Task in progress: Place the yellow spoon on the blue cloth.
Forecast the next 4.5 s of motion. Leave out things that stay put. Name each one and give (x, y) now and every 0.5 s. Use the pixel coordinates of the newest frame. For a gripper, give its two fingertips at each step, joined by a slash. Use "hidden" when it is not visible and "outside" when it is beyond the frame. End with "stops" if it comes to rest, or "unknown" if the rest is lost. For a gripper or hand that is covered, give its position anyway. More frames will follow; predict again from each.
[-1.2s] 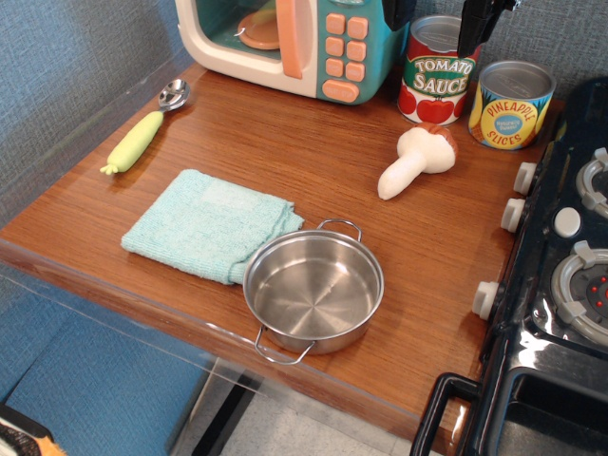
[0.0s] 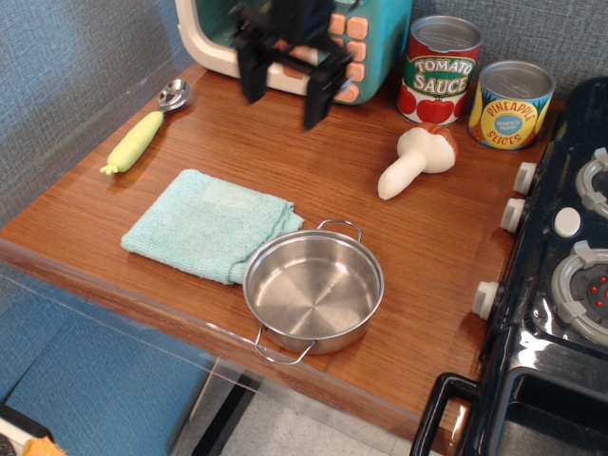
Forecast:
spoon with yellow handle: (145, 130) (145, 130) (145, 130) (144, 130) (142, 129) (162, 133) (197, 140) (224, 151) (226, 185) (238, 229)
black robot gripper: (253, 102)/(311, 128) (183, 114)/(243, 134) (113, 126)/(175, 139) (88, 141)/(145, 152) (97, 151)/(139, 160) (124, 155)/(157, 165) (159, 164)/(192, 176) (185, 176)/(218, 190) (172, 192)/(216, 209) (157, 198)/(219, 218)

